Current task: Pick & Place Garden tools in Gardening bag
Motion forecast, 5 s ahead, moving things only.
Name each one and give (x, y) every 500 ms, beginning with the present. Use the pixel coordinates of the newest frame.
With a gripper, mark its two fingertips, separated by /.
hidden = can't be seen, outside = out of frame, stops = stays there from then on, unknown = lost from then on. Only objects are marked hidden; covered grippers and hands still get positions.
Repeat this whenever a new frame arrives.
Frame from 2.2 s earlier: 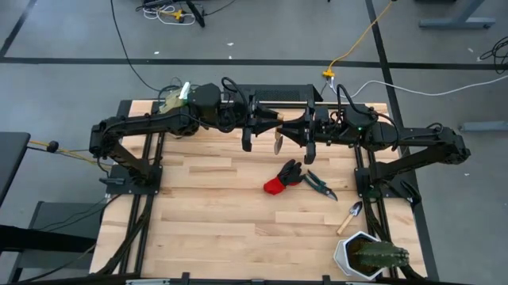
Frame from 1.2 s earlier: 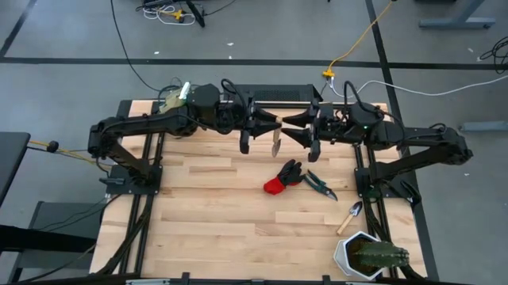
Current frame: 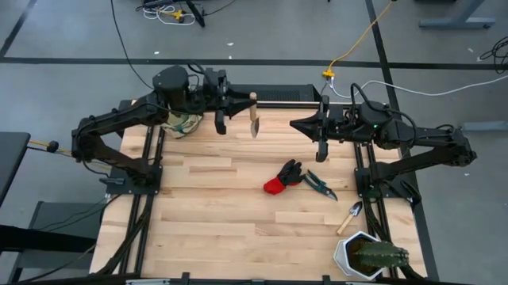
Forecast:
wooden-handled trowel: (254, 116) (240, 112) (237, 114) (234, 118) (223, 117) (200, 107) (180, 97) (172, 93) (173, 96) (175, 98) (177, 104)
robot's left gripper: (256, 97)/(256, 102) (242, 92)/(242, 96) (239, 96)/(240, 99) (241, 105)/(242, 108) (225, 103)/(227, 106) (201, 93)/(203, 95) (179, 81)/(182, 83) (170, 78)/(174, 79) (170, 81)/(174, 83) (172, 86)/(176, 87) (178, 83)/(182, 84)

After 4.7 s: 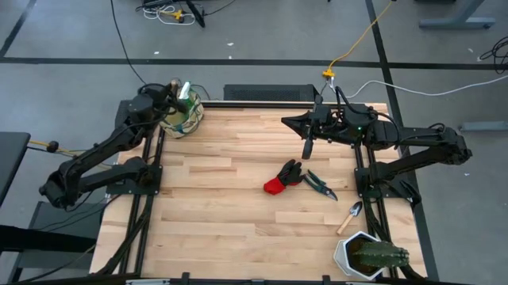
robot's left gripper: (173, 83)/(177, 84) (180, 84)/(183, 85) (182, 89)/(185, 90) (182, 90)/(186, 91) (182, 94)/(187, 96) (183, 90)/(192, 94) (194, 84)/(202, 89) (211, 98)/(217, 104) (222, 117)/(227, 124) (230, 128)/(232, 137) (232, 137)/(233, 142)

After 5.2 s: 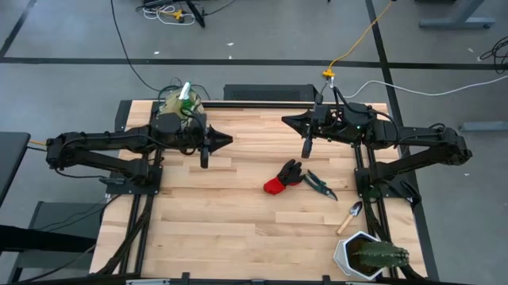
robot's left gripper: (232, 138)/(233, 140) (230, 137)/(230, 137) (214, 129)/(214, 129) (205, 130)/(205, 131) stops
robot's right gripper: (282, 119)/(282, 119) (282, 119)/(282, 119) (292, 119)/(292, 119) (301, 126)/(301, 126) (303, 132)/(303, 132) (313, 144)/(313, 144) (320, 151)/(320, 151) (321, 169)/(321, 169) (315, 175)/(315, 175) (311, 173)/(311, 173) (310, 165)/(310, 165)

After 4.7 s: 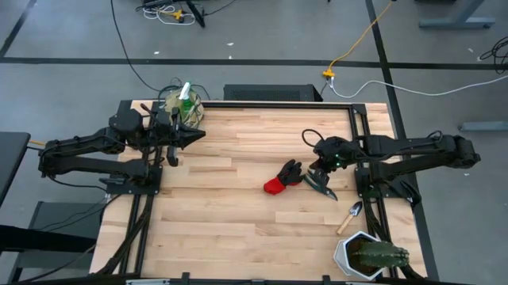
robot's right gripper: (310, 168)/(310, 168) (308, 164)/(308, 164) (316, 168)/(316, 168) (319, 170)/(319, 170) (317, 173)/(319, 169) (314, 176)/(321, 167) stops

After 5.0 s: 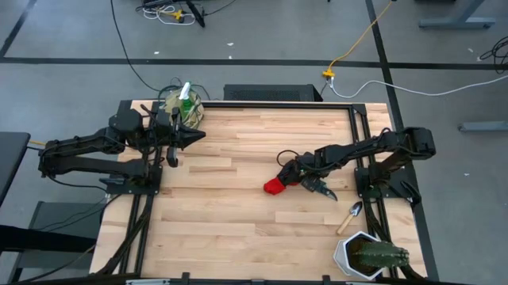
green pruning shears: (320, 185) (320, 185) (320, 185) (321, 186) (321, 185) (325, 181) (322, 179) (316, 172) (301, 165) (287, 157) (281, 142)
robot's right gripper: (313, 178)/(319, 170) (314, 179)/(318, 173) (314, 179)/(316, 176) (314, 179)/(315, 177) (313, 177)/(314, 175) (316, 173)/(317, 171) (315, 170)/(316, 168) (309, 163)/(310, 161) (300, 160)/(300, 158) (281, 150)/(282, 148) (278, 138)/(279, 135)

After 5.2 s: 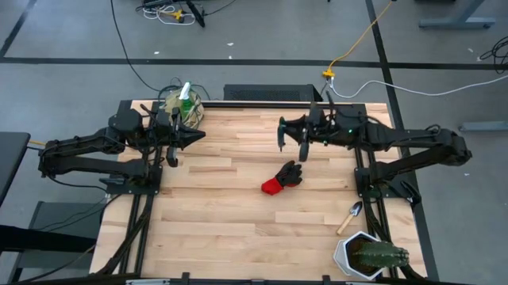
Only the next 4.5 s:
green pruning shears: (281, 134) (283, 123) (273, 123) (268, 124) (265, 125) (261, 127) (258, 127) (255, 128) (253, 129) (251, 130)
robot's left gripper: (205, 134)/(205, 134) (205, 134)/(205, 134) (218, 134)/(218, 134) (233, 134)/(233, 134) (241, 135)/(240, 138) (244, 127)/(244, 139) (244, 124)/(244, 139) (251, 129)/(253, 142) (253, 128)/(253, 142) (255, 132)/(255, 146)
robot's right gripper: (279, 127)/(279, 125) (281, 115)/(282, 113) (271, 117)/(272, 114) (265, 118)/(266, 115) (264, 118)/(265, 116) (258, 121)/(259, 119) (253, 120)/(254, 118) (251, 121)/(252, 119) (251, 123)/(252, 120) (248, 125)/(249, 122)

